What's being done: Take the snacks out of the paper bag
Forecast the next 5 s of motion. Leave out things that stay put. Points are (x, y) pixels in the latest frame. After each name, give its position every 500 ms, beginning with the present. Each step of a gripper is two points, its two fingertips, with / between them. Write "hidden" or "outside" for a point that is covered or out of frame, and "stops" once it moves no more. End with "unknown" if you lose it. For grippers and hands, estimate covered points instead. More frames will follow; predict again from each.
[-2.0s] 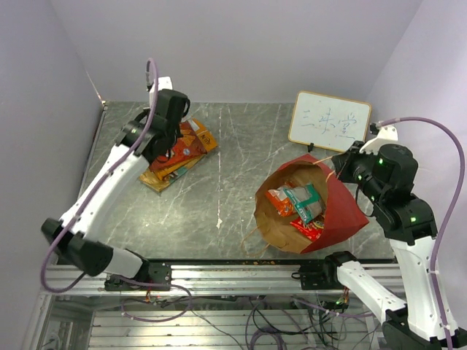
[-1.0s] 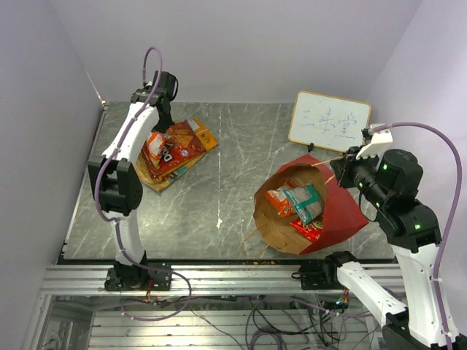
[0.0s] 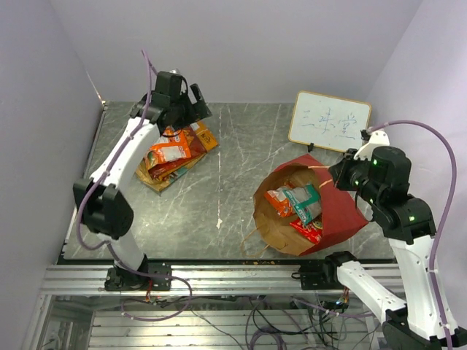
teal snack packet: (304, 203) (305, 203) (304, 203) (305, 203) (307, 203) (308, 201) (302, 197) (295, 193) (263, 182) (217, 153) (195, 131)
red snack packet: (309, 228) (310, 228) (309, 227) (309, 227) (309, 225) (310, 224) (306, 220) (303, 216) stops
robot's left gripper: (191, 125)/(212, 116) (235, 194)/(256, 193) (279, 217)/(299, 224) (290, 202)/(307, 209) (290, 206)/(305, 209) (297, 210)/(309, 211) (303, 206)/(303, 206) (302, 189)/(302, 189) (267, 179)/(267, 179) (214, 133)/(214, 133) (194, 127)/(194, 127)
robot's right gripper: (330, 168)/(331, 168) (333, 166)/(334, 166) (333, 160)/(333, 160) (334, 157)/(334, 157) (327, 148)/(328, 148) (327, 147)/(327, 147) (328, 148)/(328, 148) (334, 149)/(334, 149) (329, 150)/(330, 150) (327, 150)/(328, 150) (330, 154)/(331, 154)

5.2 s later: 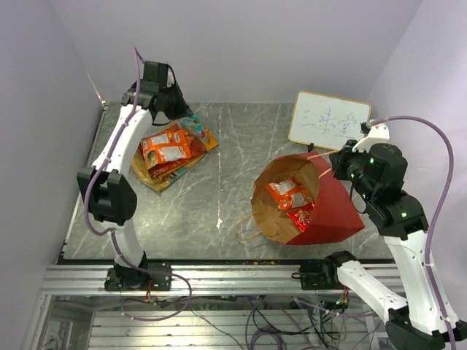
red paper bag: (306, 201) (306, 201) (306, 201) (306, 201) (306, 201) (309, 199) (309, 199) (310, 197) (323, 181) (318, 189) (316, 198)
teal snack packet: (191, 126) (178, 132) (176, 141) stops
red snack packet: (303, 216) (303, 216) (303, 217) (303, 217) (303, 216) (304, 213) (304, 213) (305, 212) (309, 201) (318, 202) (320, 204)
orange snack packet: (290, 194) (290, 194) (290, 194) (290, 194) (290, 194) (292, 194) (290, 194) (291, 193) (297, 186) stops
robot's left gripper: (193, 114)/(193, 114) (169, 137)/(169, 137) (156, 153)/(164, 150) (182, 174)/(199, 167) (262, 211)/(278, 215) (261, 208)/(279, 215) (234, 227)/(253, 229) (252, 221)/(252, 221) (294, 191)/(294, 191) (286, 213)/(286, 213) (275, 246)/(279, 248)
robot's right gripper: (331, 155)/(332, 155) (333, 157)/(334, 157) (331, 157)/(332, 157) (327, 158)/(327, 158) (330, 159)/(330, 159) (349, 162)/(350, 162) (345, 160)/(346, 160) (345, 155)/(345, 155) (362, 122)/(362, 122) (341, 126)/(341, 126) (325, 162)/(326, 162)

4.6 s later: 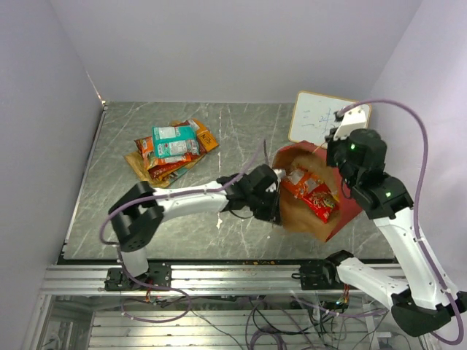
red paper bag: (317, 191) (315, 199) (311, 199) (309, 195) (309, 195) (309, 194) (311, 192) (309, 194) (307, 195) (309, 195) (309, 198)
red snack packet: (320, 202) (320, 205) (316, 210) (308, 209) (307, 209) (309, 208) (300, 206) (273, 198) (196, 152) (166, 127) (164, 129)
orange snack packet: (301, 182) (301, 187) (301, 189) (300, 185) (296, 185) (300, 185) (299, 182) (296, 187) (295, 187) (294, 188) (294, 191)
yellow snack bar: (334, 198) (334, 200) hidden hidden hidden hidden (323, 209) stops
robot's left gripper: (281, 225)/(281, 225) (269, 240)/(279, 245) (285, 222)/(298, 231) (296, 214)/(303, 215) (288, 221)/(301, 216) (303, 212)/(312, 208) (298, 205)/(298, 205) (269, 196)/(269, 196) (190, 145)/(190, 145) (160, 124)/(160, 124) (156, 133)/(156, 133)
robot's right gripper: (330, 141)/(330, 141) (324, 160)/(325, 160) (316, 153)/(317, 153) (315, 145)/(316, 145) (315, 146)/(316, 146) (317, 146)/(318, 146) (324, 147)/(325, 147) (325, 147)/(325, 147) (326, 147)/(326, 147) (329, 148)/(329, 148) (331, 151)/(331, 151)

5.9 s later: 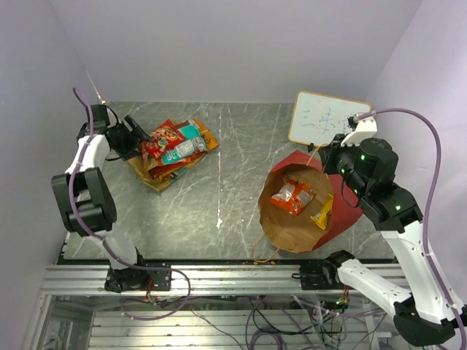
red paper bag: (308, 203) (307, 202) (304, 201) (300, 201) (298, 201) (298, 200) (298, 199) (301, 195) stops
orange snack packet: (293, 195) (293, 195) (291, 194) (289, 194) (288, 193) (290, 193) (293, 191) (294, 188) (293, 187) hidden (297, 184)
yellow snack bar: (324, 211) (322, 213) (312, 218) (309, 218) (306, 219) (307, 219) (307, 218) (306, 215) (306, 215) (306, 215) hidden
robot's left gripper: (141, 154)/(153, 141) (193, 183)/(207, 175) (253, 212)/(271, 214) (248, 200)/(267, 200) (258, 207)/(277, 210) (276, 215)/(294, 215) (283, 210)/(296, 209) (289, 203)/(289, 203) (282, 202)/(283, 203) (276, 205)/(297, 205) (288, 193)/(293, 192)
robot's right gripper: (320, 148)/(320, 148) (319, 147)/(319, 147) (306, 144)/(307, 144) (308, 145)/(308, 145) (308, 150)/(309, 150) (309, 151)/(309, 151) (312, 150)/(312, 150) (320, 149)/(320, 149) (322, 152)/(322, 152) (319, 148)/(320, 147) (318, 149)/(318, 149)

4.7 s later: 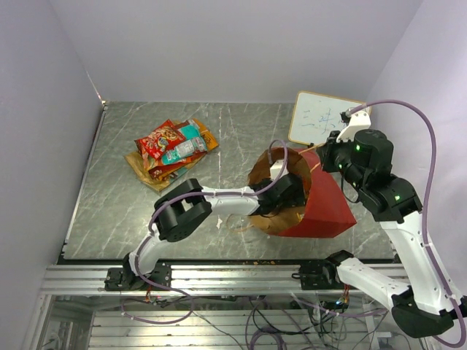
red paper bag: (301, 195) (301, 190) (299, 190) (298, 190) (298, 190) (298, 190) (298, 190) (298, 190) (298, 190) (298, 190) (285, 163)
red snack packet: (161, 139) (161, 139) (161, 139) hidden hidden (160, 142) (155, 149) (116, 179) (110, 179) stops
orange snack packet: hidden (297, 184) (288, 189) (243, 164) (192, 135) (174, 125) (174, 131) (172, 131) stops
yellow snack bar: (306, 215) hidden (304, 213) (304, 212) (304, 212) (304, 211) (304, 212) (304, 212) (304, 212) (304, 211) (284, 188)
robot's left gripper: (282, 199)/(302, 197) (293, 189)/(293, 189) (282, 195)/(282, 195) (257, 198)/(257, 198) (188, 141)/(188, 141) (171, 127)/(171, 127) (171, 138)/(171, 138) (165, 143)/(176, 140) (174, 164)/(194, 157) (233, 208)/(248, 208) (255, 182)/(255, 182)
robot's right gripper: (318, 149)/(319, 149) (321, 150)/(321, 150) (323, 150)/(324, 150) (323, 150)/(324, 150) (324, 148)/(325, 148) (324, 148)/(325, 148) (329, 148)/(329, 148) (328, 148)/(328, 148) (323, 147)/(324, 147) (323, 147)/(323, 147) (314, 120)/(314, 120)

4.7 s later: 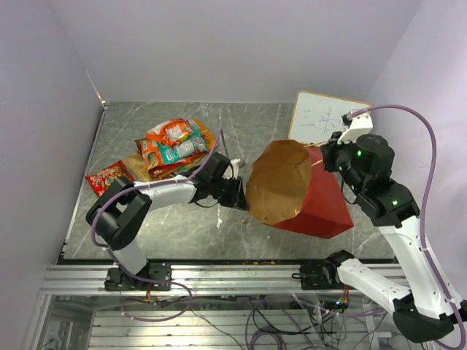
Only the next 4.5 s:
red paper bag: (298, 190) (279, 151) (272, 170) (269, 183) (269, 183) (271, 186) (271, 188) (277, 191) (281, 188) (286, 190)
yellow snack bar: (304, 211) (275, 178) (279, 179) (283, 182) (283, 183) (283, 183) (281, 184) (274, 197) (242, 168) hidden
robot's left gripper: (245, 208)/(248, 209) (259, 167)/(259, 167) (250, 230)/(250, 230) (236, 229)/(251, 233) (263, 216)/(278, 225) (277, 191)/(292, 197) (284, 190)/(293, 193) (271, 201)/(274, 202) (239, 183)/(242, 184) (170, 124)/(173, 123)
robot's right gripper: (322, 146)/(322, 146) (307, 106)/(307, 106) (281, 129)/(281, 129) (275, 145)/(275, 145) (277, 138)/(278, 138) (281, 140)/(281, 140) (282, 142)/(282, 142) (287, 142)/(288, 142) (295, 143)/(296, 143) (300, 142)/(300, 142)

